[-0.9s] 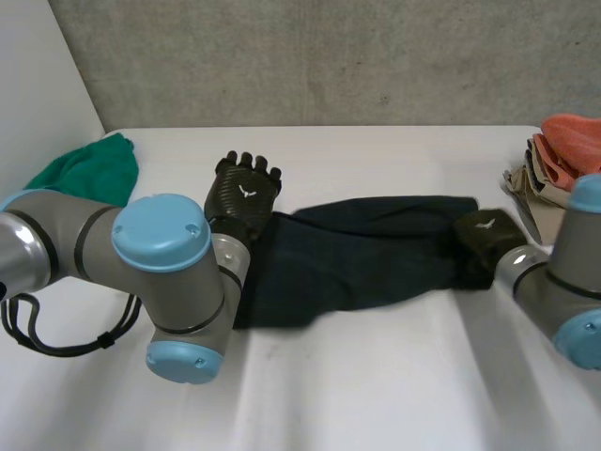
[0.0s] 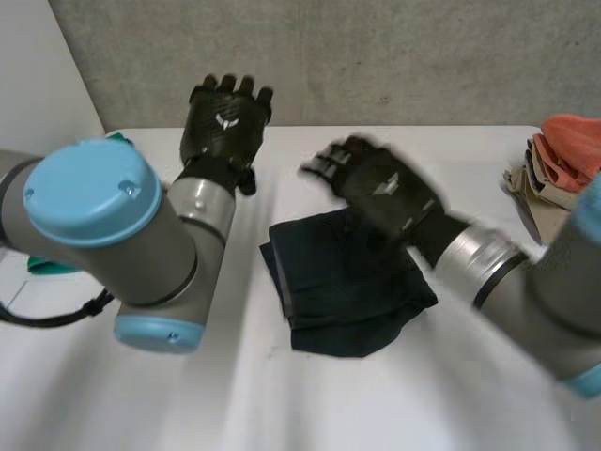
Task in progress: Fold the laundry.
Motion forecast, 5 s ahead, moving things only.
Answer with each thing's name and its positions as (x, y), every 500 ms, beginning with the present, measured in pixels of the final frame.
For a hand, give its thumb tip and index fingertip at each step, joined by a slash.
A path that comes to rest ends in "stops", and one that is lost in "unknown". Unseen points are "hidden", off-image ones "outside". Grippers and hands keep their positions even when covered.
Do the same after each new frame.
black shorts: (345, 284) (347, 285) (346, 284) (339, 282) (333, 265) (331, 262) (418, 115) (490, 124) (563, 134) (578, 136) (578, 136)
left robot hand: (248, 191)/(267, 91) (290, 281)/(308, 225) (301, 278)/(327, 219) (307, 248)/(349, 167) (306, 247)/(353, 161) (305, 253)/(352, 164) (314, 225)/(357, 120) (334, 234)/(386, 126) (355, 243)/(415, 132) (270, 161)/(292, 57) (162, 150)/(159, 73)
right robot hand: (374, 245)/(302, 170) (392, 291)/(359, 228) (398, 307)/(362, 245) (390, 318)/(348, 255) (379, 281)/(358, 247) (377, 278)/(354, 239) (454, 120)/(439, 85) outside outside outside outside

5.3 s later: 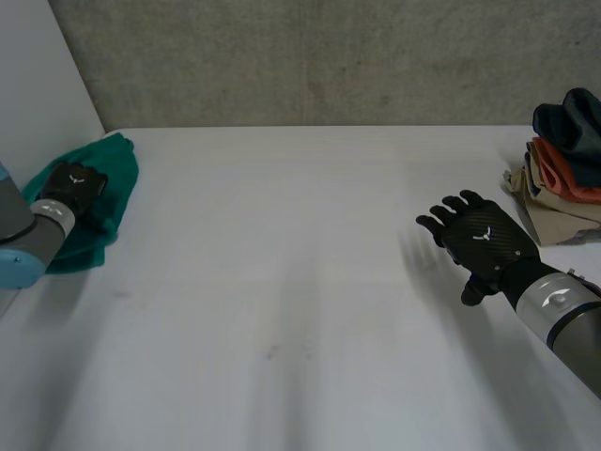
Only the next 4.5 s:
green towel: (80, 204) (108, 183) (203, 229) (298, 275) (355, 301) (355, 296) (323, 272) (302, 221) (249, 235) (244, 188)
left robot hand: (100, 226)/(104, 181) (137, 124)/(148, 97) (213, 228)/(235, 188) (289, 331)/(322, 279) (333, 375)/(370, 317) (331, 329)/(360, 277) (267, 171)/(286, 135) (224, 99)/(239, 58) (143, 155)/(157, 111) (160, 86)/(181, 38)
right robot hand: (469, 300)/(419, 220) (493, 283)/(451, 197) (497, 292)/(458, 206) (502, 302)/(464, 214) (505, 308)/(470, 220) (508, 311)/(472, 222) (470, 300)/(464, 224) (426, 244)/(416, 224) (386, 262)/(358, 187) (426, 279)/(393, 210)

